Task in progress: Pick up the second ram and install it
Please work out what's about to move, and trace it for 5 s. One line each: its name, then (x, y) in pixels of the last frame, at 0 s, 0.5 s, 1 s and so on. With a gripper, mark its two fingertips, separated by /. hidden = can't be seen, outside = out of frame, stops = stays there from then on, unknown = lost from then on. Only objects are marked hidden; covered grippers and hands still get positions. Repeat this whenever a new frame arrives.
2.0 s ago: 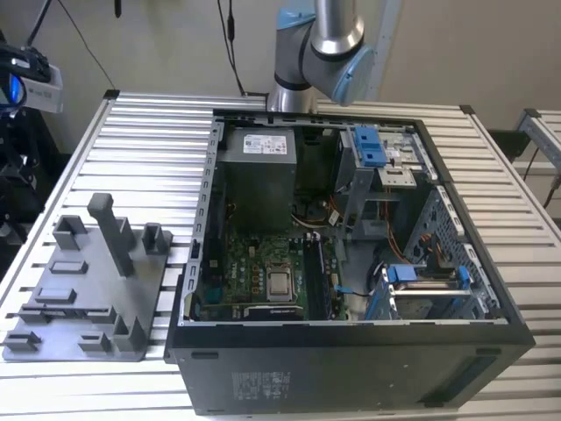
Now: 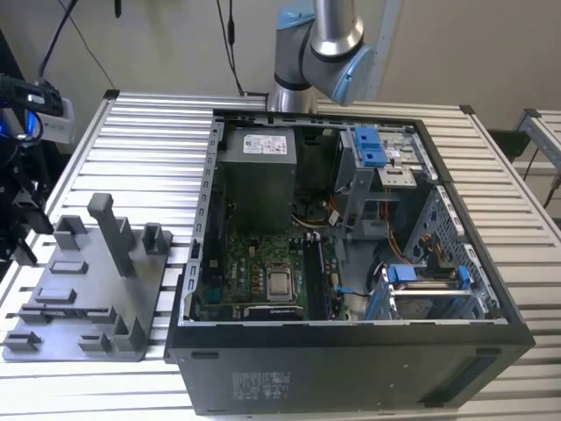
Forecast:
black two-finger gripper: (47, 231)/(30, 262) (49, 235)/(32, 266) (51, 239)/(34, 270) (53, 243)/(36, 275) (55, 246)/(39, 278) (58, 249)/(42, 280) (58, 252)/(42, 283) (58, 256)/(42, 286) (58, 259)/(42, 289) (59, 263)/(44, 294) (61, 268)/(45, 299)

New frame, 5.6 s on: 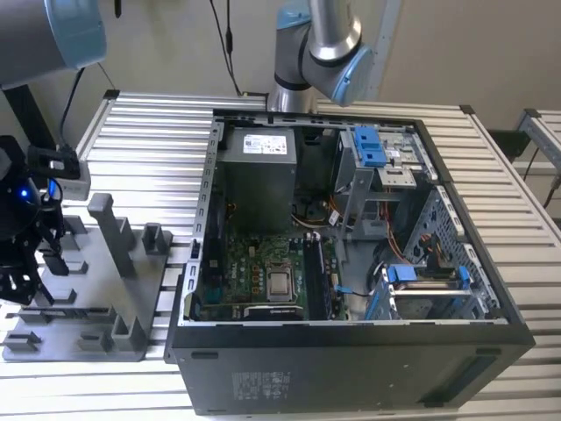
black two-finger gripper: (63, 273)/(47, 304) (64, 276)/(49, 308) (66, 280)/(50, 311) (67, 283)/(51, 314) (68, 285)/(53, 316) (69, 288)/(54, 319) (71, 291)/(56, 321) (72, 293)/(57, 323) (72, 295)/(58, 325) stops

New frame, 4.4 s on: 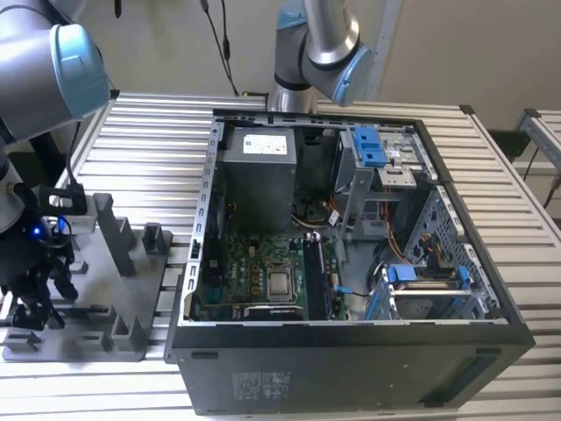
black two-finger gripper: (73, 297)/(59, 327) (73, 297)/(59, 327) (72, 300)/(60, 325) (70, 305)/(62, 319) (68, 310)/(64, 315) (67, 310)/(65, 314) (67, 310)/(65, 314) (67, 310)/(65, 313) (67, 309)/(64, 312) (65, 306)/(62, 309) (62, 302)/(60, 306)

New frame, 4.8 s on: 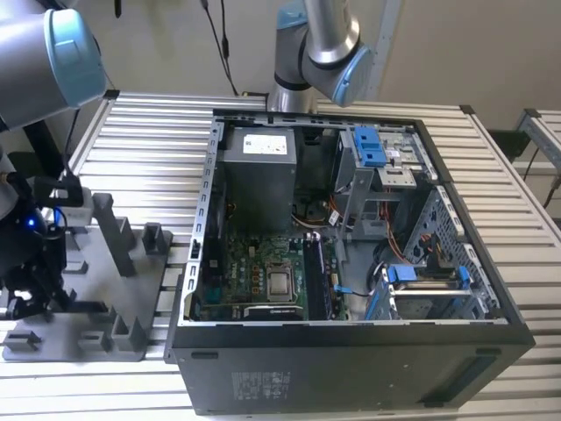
RAM stick: (62, 306) (60, 302) (57, 297) (53, 292) (47, 282) (39, 271) (31, 258) (22, 244) (12, 230) (5, 214) (0, 196)
black two-finger gripper: (63, 303)/(60, 307) (61, 300)/(58, 303) (58, 295)/(55, 298) (54, 289)/(51, 293) (48, 279)/(44, 283) (40, 268)/(37, 271) (32, 255)/(28, 259) (23, 242)/(19, 245) (13, 228)/(10, 231) outside outside

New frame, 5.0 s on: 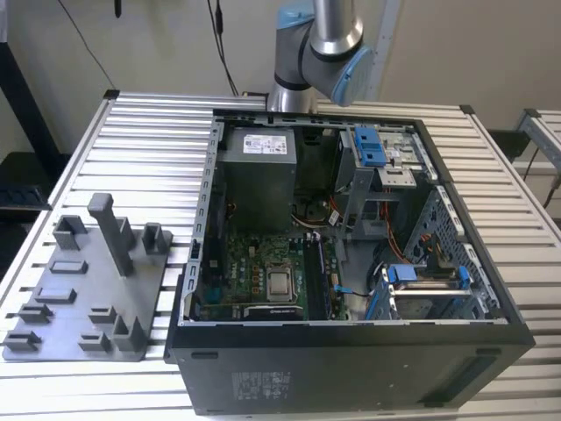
RAM stick: (0, 196) (0, 192) (0, 189) (0, 189) (0, 189) (14, 189) (28, 189) (44, 189) (60, 189) (77, 189) (94, 189)
black two-finger gripper: outside outside outside outside (1, 186)/(0, 189) (14, 186)/(12, 189) (28, 186)/(25, 189) (44, 186)/(41, 189) (60, 186)/(56, 189) (76, 186)/(73, 189) (93, 186)/(90, 189)

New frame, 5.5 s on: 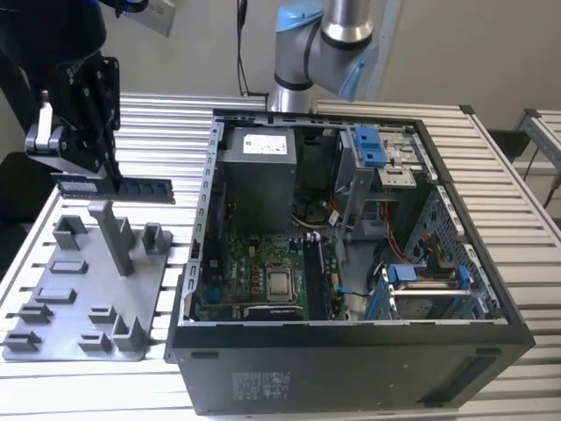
RAM stick: (113, 189) (133, 189) (152, 189) (171, 189) (190, 189) (209, 189) (228, 189) (245, 189) (263, 189) (282, 189) (298, 189)
black two-finger gripper: (112, 186)/(109, 189) (132, 186)/(129, 189) (151, 186)/(149, 189) (170, 186)/(167, 189) (188, 186)/(186, 189) (207, 186)/(205, 189) (225, 186)/(224, 189) (243, 186)/(242, 189) (262, 186)/(261, 189) (282, 186)/(281, 189) (297, 186)/(297, 189)

